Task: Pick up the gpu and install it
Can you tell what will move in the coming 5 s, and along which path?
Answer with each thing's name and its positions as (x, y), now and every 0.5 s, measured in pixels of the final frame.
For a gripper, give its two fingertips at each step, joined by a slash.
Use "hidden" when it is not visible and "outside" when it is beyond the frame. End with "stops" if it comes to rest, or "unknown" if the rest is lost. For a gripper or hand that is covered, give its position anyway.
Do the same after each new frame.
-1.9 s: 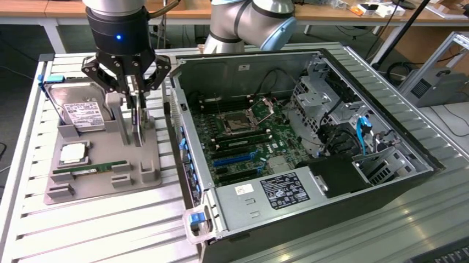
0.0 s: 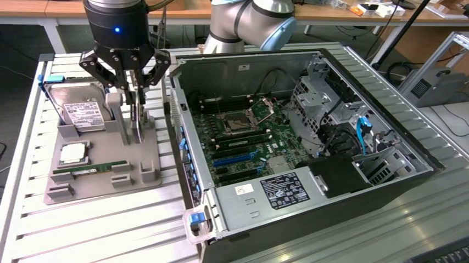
graphics card: (137, 114) (137, 113) (136, 112) (136, 111) (136, 110) (136, 109) (136, 108) (136, 107) (135, 106) stops
gripper: (164, 97)/(155, 98) (164, 96)/(155, 97) (164, 95)/(155, 96) (163, 94)/(155, 95) (163, 93)/(154, 93) (163, 92)/(154, 92) (163, 91)/(154, 91) (163, 89)/(154, 90) stops

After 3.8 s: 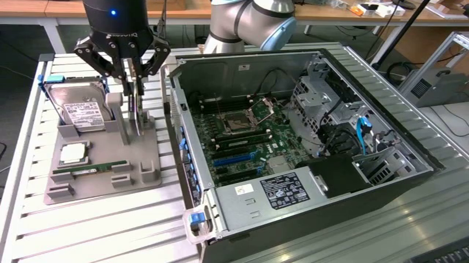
graphics card: (136, 107) (135, 105) (135, 104) (135, 103) (135, 102) (134, 101) (134, 100) (134, 99) (134, 97) stops
gripper: (163, 89)/(154, 89) (163, 88)/(153, 88) (162, 86)/(153, 87) (162, 85)/(153, 86) (162, 84)/(153, 85) (162, 83)/(153, 83) (162, 81)/(152, 82) (162, 80)/(152, 80) (161, 79)/(152, 79) stops

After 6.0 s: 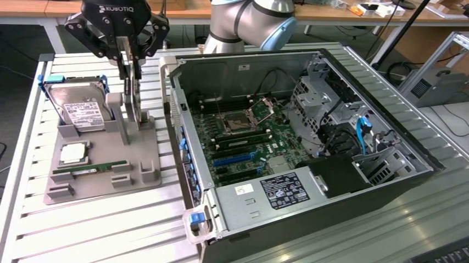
graphics card: (133, 92) (132, 91) (132, 90) (132, 88) (131, 87) (131, 86) (131, 85) (131, 84) stops
gripper: (161, 73)/(151, 74) (161, 72)/(151, 73) (160, 71)/(151, 72) (160, 70)/(151, 71) (160, 69)/(150, 70) (160, 68)/(150, 69) (160, 67)/(150, 68) (160, 66)/(150, 67) stops

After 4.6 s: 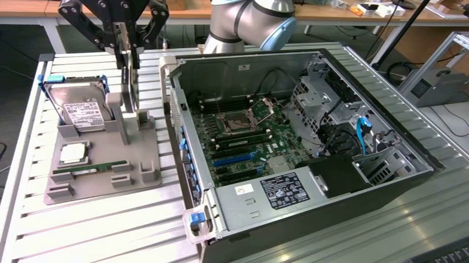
graphics card: (130, 81) (130, 80) (130, 79) (129, 77) (129, 76) (129, 74) (128, 72) (128, 70) stops
gripper: (159, 64)/(149, 64) (159, 63)/(149, 63) (159, 61)/(149, 62) (159, 60)/(149, 61) (159, 59)/(149, 59) (159, 57)/(148, 57) (158, 55)/(148, 55) (158, 53)/(148, 53) (158, 51)/(147, 51) stops

